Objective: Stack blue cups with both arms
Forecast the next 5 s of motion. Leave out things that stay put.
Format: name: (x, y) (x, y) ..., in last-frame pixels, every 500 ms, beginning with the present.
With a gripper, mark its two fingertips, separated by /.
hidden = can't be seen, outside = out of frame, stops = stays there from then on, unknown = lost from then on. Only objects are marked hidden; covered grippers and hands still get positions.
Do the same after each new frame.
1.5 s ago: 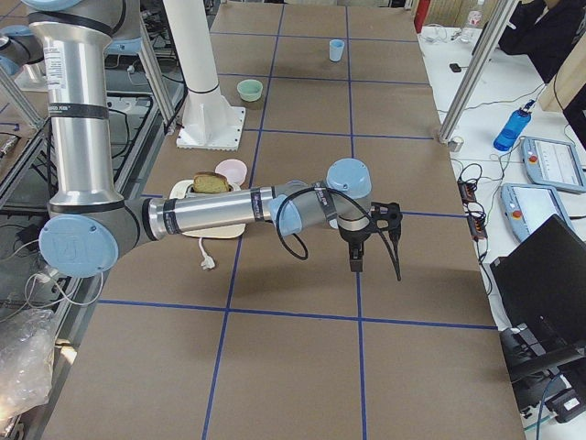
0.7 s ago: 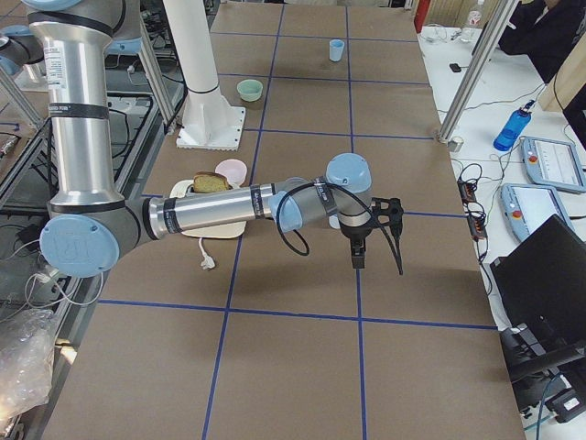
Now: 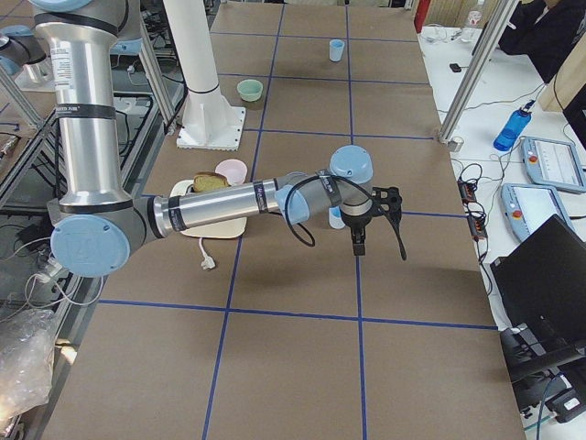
robot's left gripper: outside/(346, 3) (349, 11)/(347, 18) (348, 20)/(345, 28) (347, 29)/(344, 37) (345, 34)/(343, 41) (343, 34)/(341, 41) (342, 34)/(340, 41) (340, 35)/(338, 42) (340, 37)/(337, 43) stops
robot's right gripper: (358, 222)/(360, 251) (353, 203)/(357, 228) (344, 205)/(347, 229) stops

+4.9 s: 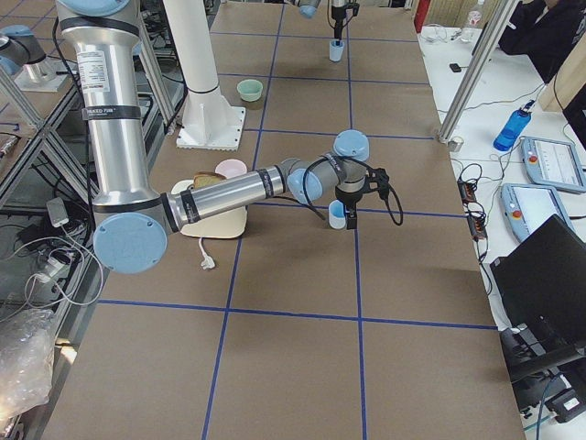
light blue cup: (336, 50) (338, 50) (340, 50) (341, 59) (341, 77) (336, 85) (332, 92) (331, 93) (330, 95) stops
light blue cup: (338, 215) (338, 215) (338, 215) (338, 215) (338, 215) (338, 215) (338, 215) (338, 215) (342, 210) (346, 204) (351, 190)
robot's left gripper: (339, 40)/(337, 44) (338, 42)/(337, 44) (339, 43)/(339, 43) (346, 45)/(346, 45) (341, 67)/(342, 67) (333, 82)/(333, 83) (330, 85)/(330, 85) (329, 85)/(330, 85) (329, 85)/(329, 85) (329, 85)/(329, 85) (323, 94)/(323, 94)
robot's right gripper: (346, 202)/(350, 227) (347, 202)/(351, 226) (347, 202)/(351, 226) (342, 210)/(347, 233) (342, 208)/(346, 230) (343, 208)/(347, 230) (342, 213)/(346, 235) (341, 211)/(345, 232) (342, 218)/(343, 227) (344, 220)/(344, 221) (352, 194)/(352, 195)

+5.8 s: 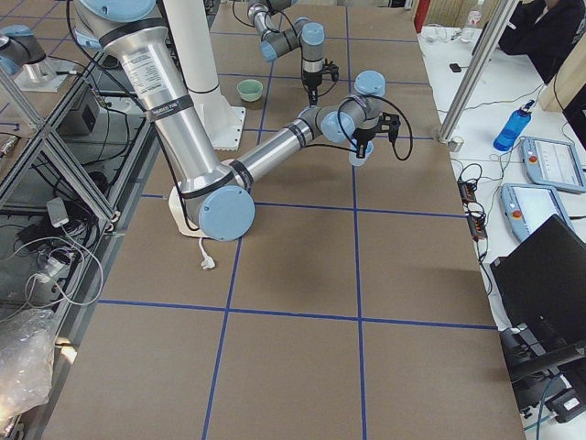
light blue cup: (360, 153) (360, 152) (359, 151) (359, 149) (359, 147) (358, 144) (342, 131) (323, 116) (309, 107) stops
robot's left gripper: (312, 110)/(312, 110) (311, 112)/(311, 113) (311, 115)/(311, 115) (311, 115)/(311, 115) (311, 109)/(312, 117) (313, 87)/(313, 97) (335, 49)/(333, 58) (349, 17)/(346, 26) (348, 12)/(344, 20) stops
robot's right gripper: (359, 157)/(359, 158) (359, 152)/(359, 153) (359, 152)/(359, 153) (358, 152)/(358, 153) (359, 152)/(359, 152) (358, 146)/(358, 147) (345, 131)/(344, 132) (322, 109)/(322, 110) (304, 108)/(304, 109) stops

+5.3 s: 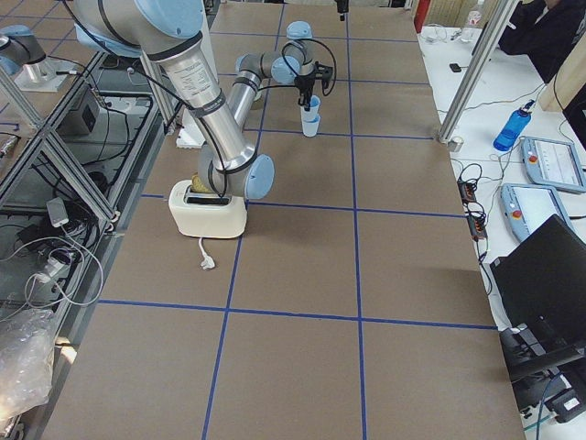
light blue cup: (309, 108) (311, 108) (313, 107) (314, 107) (314, 107) (314, 106) (314, 105) (311, 119) stops
robot's right gripper: (308, 110)/(308, 111) (311, 110)/(311, 111) (312, 109)/(312, 109) (312, 108)/(312, 109) (312, 108)/(312, 109) (312, 108)/(312, 108) (312, 107)/(312, 108) (312, 107)/(312, 110) (315, 104)/(312, 113) (336, 112)/(335, 130) (359, 152)/(362, 174)

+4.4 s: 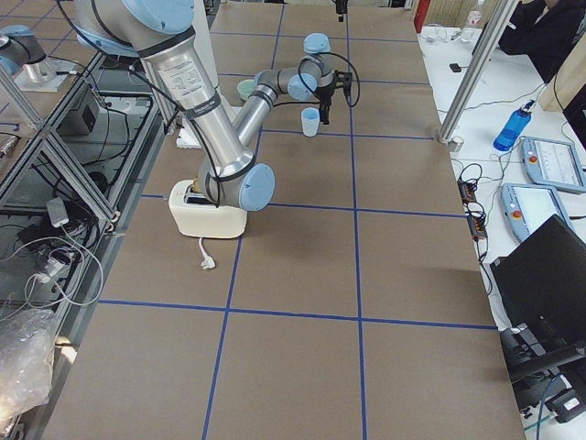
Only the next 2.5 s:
robot's left gripper: (345, 13)/(340, 21) (346, 7)/(341, 15) (347, 1)/(342, 8) outside/(341, 7) stops
robot's right gripper: (329, 107)/(327, 124) (355, 139)/(357, 160) (368, 196)/(374, 221) (370, 216)/(375, 243) (371, 218)/(376, 246) (365, 230)/(369, 258)

